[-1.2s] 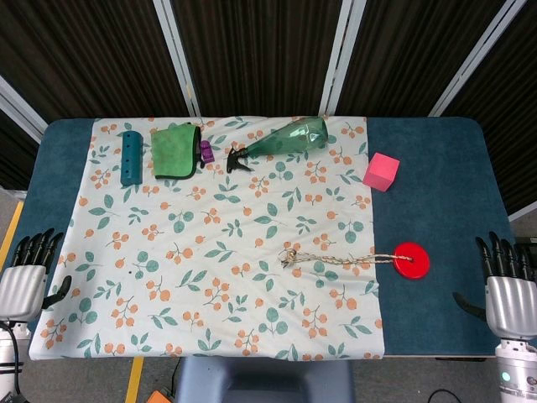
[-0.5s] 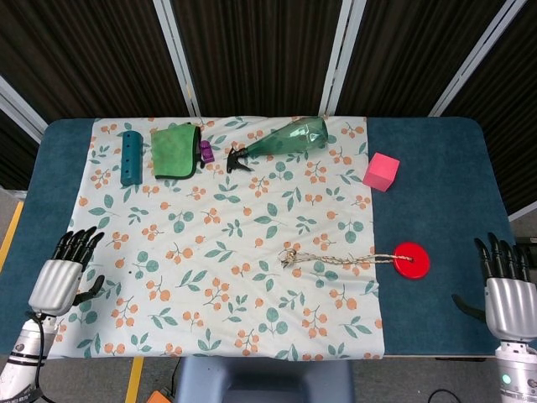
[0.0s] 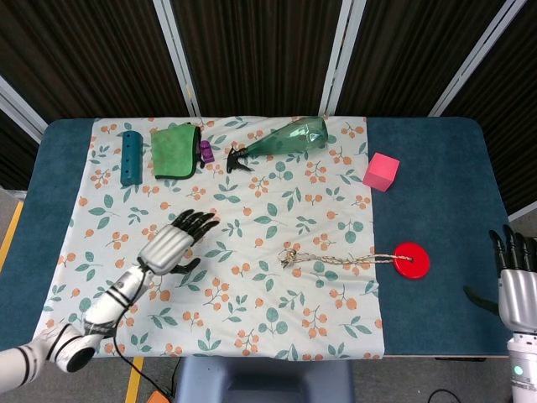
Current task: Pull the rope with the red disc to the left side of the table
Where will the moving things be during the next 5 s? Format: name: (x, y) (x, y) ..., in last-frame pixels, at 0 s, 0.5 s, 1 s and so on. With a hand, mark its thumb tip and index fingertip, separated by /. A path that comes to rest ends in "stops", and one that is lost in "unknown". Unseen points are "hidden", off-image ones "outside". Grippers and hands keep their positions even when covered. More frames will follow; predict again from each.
red disc: (411, 260) (411, 260) (411, 260) (411, 260) (411, 260) (411, 260) (323, 255) (214, 248) (134, 246) (108, 247) (107, 247)
braided beige rope: (341, 259) (341, 259) (341, 259) (341, 259) (341, 259) (341, 258) (252, 247) (142, 233) (71, 232) (60, 233) (79, 236)
left robot hand: (199, 259)/(219, 222) (248, 265)/(263, 228) (277, 269)/(292, 235) (289, 269)/(296, 248) (292, 268)/(297, 254) (294, 262)/(297, 254) (200, 245)/(202, 238) (83, 227)/(85, 219) outside (46, 219)/(46, 208) (59, 229)/(55, 203)
right robot hand: (465, 287)/(491, 231) (471, 287)/(500, 231) (476, 288)/(507, 233) (485, 290)/(519, 235) (489, 290)/(525, 236) (491, 290)/(527, 237) (483, 287)/(516, 234) (472, 285)/(501, 230) stops

